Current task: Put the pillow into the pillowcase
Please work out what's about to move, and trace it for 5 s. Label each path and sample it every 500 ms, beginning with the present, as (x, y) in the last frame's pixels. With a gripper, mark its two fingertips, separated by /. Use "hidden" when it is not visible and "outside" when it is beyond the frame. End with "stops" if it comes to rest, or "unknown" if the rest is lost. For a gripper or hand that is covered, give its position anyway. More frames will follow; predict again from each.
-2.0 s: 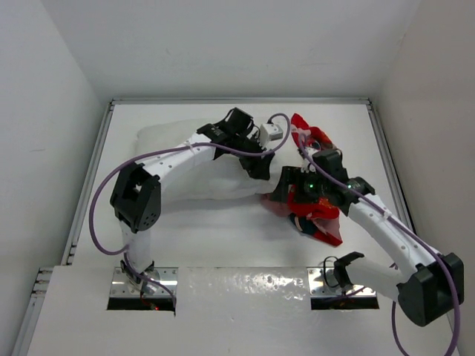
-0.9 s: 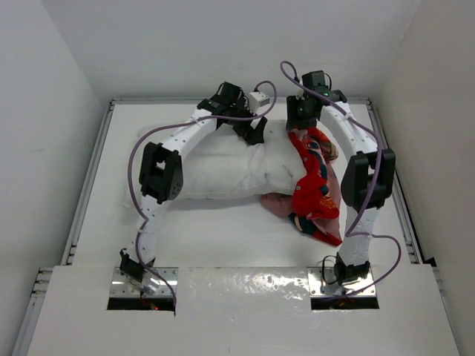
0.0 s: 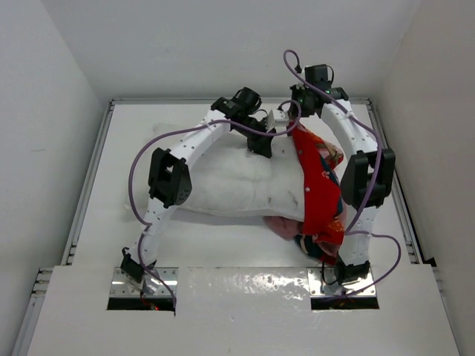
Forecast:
white pillow: (221, 172) (222, 162) (224, 152) (224, 151) (224, 152) (223, 151) (217, 140) (216, 156) (215, 164) stops
robot's left gripper: (271, 156)/(272, 157) (265, 130)/(267, 131) (251, 111)/(263, 118) (260, 129)/(263, 147) (265, 163)/(266, 174) (268, 160)/(269, 161) (269, 128)/(270, 129) (266, 170)/(266, 171) (256, 193)/(256, 194) stops
robot's right gripper: (289, 115)/(289, 115) (274, 130)/(275, 130) (257, 123)/(280, 124) (299, 172)/(312, 172) (308, 186)/(315, 186) (306, 180)/(307, 180) (276, 158)/(276, 158) (290, 153)/(291, 153) (275, 174)/(299, 178) (304, 130)/(311, 131) (292, 136)/(300, 135)

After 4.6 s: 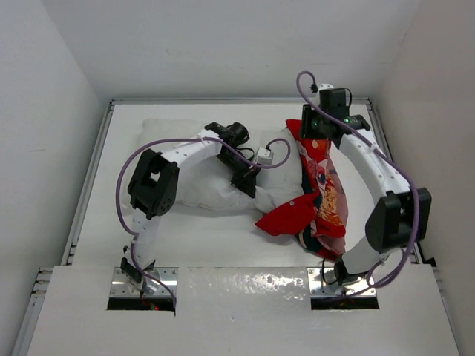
white pillow: (215, 166) (215, 166) (217, 165) (220, 163) (221, 165) (220, 161) (209, 149) (209, 148) (208, 147) stops
red patterned pillowcase: (315, 194) (315, 194) (315, 194) (314, 194) (315, 195) (313, 190) (306, 177) (306, 177) (305, 176) (300, 174) (296, 175)
robot's left gripper: (256, 197)/(256, 198) (256, 196)/(256, 197) (269, 147)/(268, 167) (262, 143)/(264, 150) (268, 149)/(268, 151) (272, 131)/(273, 131) (247, 114)/(251, 115) (242, 115)/(244, 117) (251, 152)/(253, 172) (255, 155)/(256, 156) (258, 148)/(258, 148)
robot's right gripper: (300, 133)/(308, 133) (293, 136)/(297, 136) (291, 140)/(292, 140) (289, 137)/(289, 137) (285, 126)/(285, 127) (268, 118)/(268, 118) (241, 134)/(256, 136) (277, 134)/(278, 134) (286, 149)/(298, 153) (277, 143)/(277, 143) (252, 155)/(253, 155)

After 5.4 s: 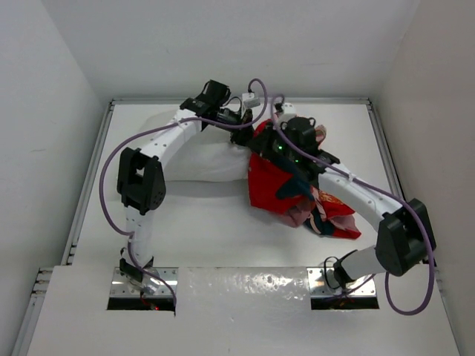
white pillow: (207, 146) (206, 158) (208, 168) (209, 169) (209, 169) (209, 171) (209, 173) (209, 178) (210, 179) (210, 179) (214, 172)
red patterned pillowcase: (296, 183) (298, 188) (299, 199) (299, 200) (298, 201) (298, 202) (298, 204) (298, 207) (297, 208) (298, 199) (312, 166)
robot's left gripper: (262, 147)/(262, 147) (258, 175)/(258, 177) (253, 201)/(253, 202) (252, 201)/(251, 203) (252, 196)/(251, 198) (265, 147)/(263, 167) (251, 131)/(256, 151) (256, 160)/(256, 161) (256, 159)/(256, 160) (260, 154)/(260, 155) (277, 122)/(278, 124)
robot's right gripper: (249, 143)/(249, 143) (239, 173)/(254, 173) (285, 129)/(291, 130) (284, 114)/(306, 118) (270, 142)/(285, 144) (276, 147)/(277, 147) (274, 145)/(275, 145) (268, 138)/(283, 137) (277, 149)/(278, 149) (270, 116)/(270, 116) (251, 89)/(252, 90)

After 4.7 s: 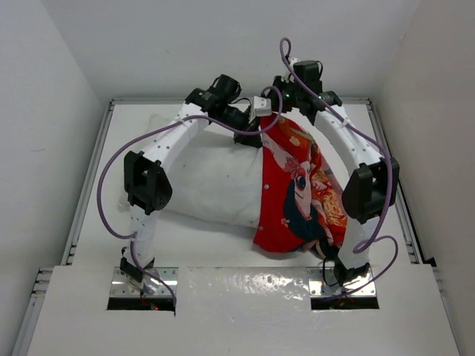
white pillow: (210, 178) (215, 172) (215, 177) (213, 179) (213, 179) (213, 179) (212, 179) (214, 180) (225, 183) (267, 189) (268, 191)
red patterned pillowcase: (300, 191) (315, 160) (312, 161) (309, 161) (309, 161) (309, 161) (308, 158) (300, 141) (285, 115) (247, 103) (246, 105)
robot's left gripper: (264, 147)/(264, 148) (273, 122)/(274, 123) (252, 114)/(261, 129) (233, 99)/(238, 103) (235, 108)/(244, 115) (247, 114)/(251, 116) (245, 117)/(246, 118) (238, 121)/(239, 121) (215, 117)/(216, 117) (199, 135)/(213, 146) (232, 104)/(244, 122)
robot's right gripper: (261, 106)/(261, 106) (250, 91)/(251, 91) (245, 103)/(245, 103) (237, 107)/(237, 107) (241, 102)/(241, 102) (240, 102)/(241, 102) (238, 105)/(260, 107) (255, 176)/(279, 172) (267, 114)/(268, 114) (256, 128)/(278, 129) (260, 135)/(282, 135)

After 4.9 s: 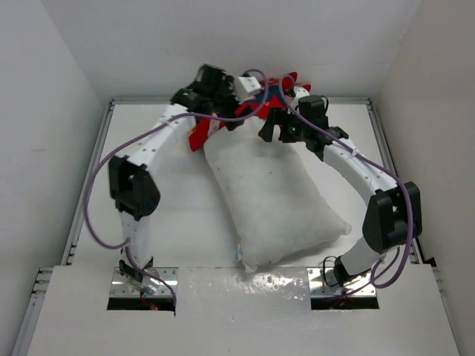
white pillow: (268, 191) (267, 191) (258, 187) (268, 188) (288, 184) (288, 184) (288, 181) (283, 171) (272, 163) (255, 158) (226, 171)
red patterned pillowcase: (246, 105) (246, 105) (246, 103) (246, 107) (246, 111) (247, 111) (249, 109) (249, 104) (232, 98) (211, 95) (199, 98)
robot's left gripper: (229, 103)/(241, 121) (232, 109)/(233, 110) (241, 111)/(242, 112) (243, 131)/(244, 132) (231, 135)/(240, 151) (190, 134)/(209, 142) (209, 145)/(210, 145) (211, 139)/(212, 139) (212, 117)/(213, 118) (227, 108)/(228, 109) (235, 100)/(236, 101)
robot's right gripper: (260, 133)/(283, 133) (250, 141)/(271, 141) (244, 141)/(244, 141) (267, 122)/(267, 122) (270, 122)/(295, 127) (240, 149)/(263, 131) (246, 175)/(254, 164) (250, 137)/(251, 137) (252, 99)/(253, 99) (237, 104)/(238, 104) (229, 127)/(229, 127)

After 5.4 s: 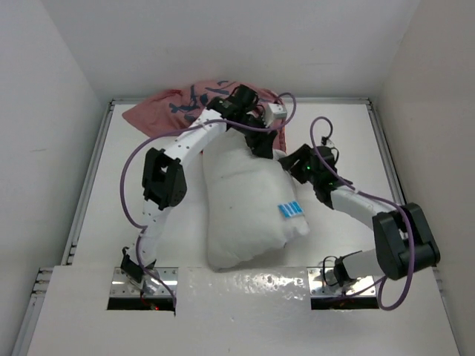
white pillow: (249, 193) (252, 188) (252, 188) (253, 188) (253, 188) (256, 187) (261, 186) (265, 186) stops
red patterned pillowcase: (206, 113) (220, 114) (219, 114) (217, 114) (217, 113) (214, 114) (208, 115) (202, 116) (200, 119) stops
robot's left gripper: (267, 146)/(271, 157) (229, 108)/(231, 110) (218, 120)/(221, 123) (215, 113)/(216, 114) (215, 115)/(221, 121) (218, 122)/(219, 123) (231, 117)/(231, 119) (215, 174)/(215, 179) (223, 108)/(231, 123) (245, 115)/(252, 121) (251, 114)/(252, 115)
robot's right gripper: (279, 160)/(287, 167) (301, 142)/(306, 143) (259, 131)/(275, 130) (238, 142)/(261, 140) (240, 145)/(265, 143) (246, 146)/(255, 145) (242, 126)/(243, 126) (244, 120)/(249, 123) (264, 109)/(271, 109) (262, 139)/(283, 135) (258, 150)/(258, 150)

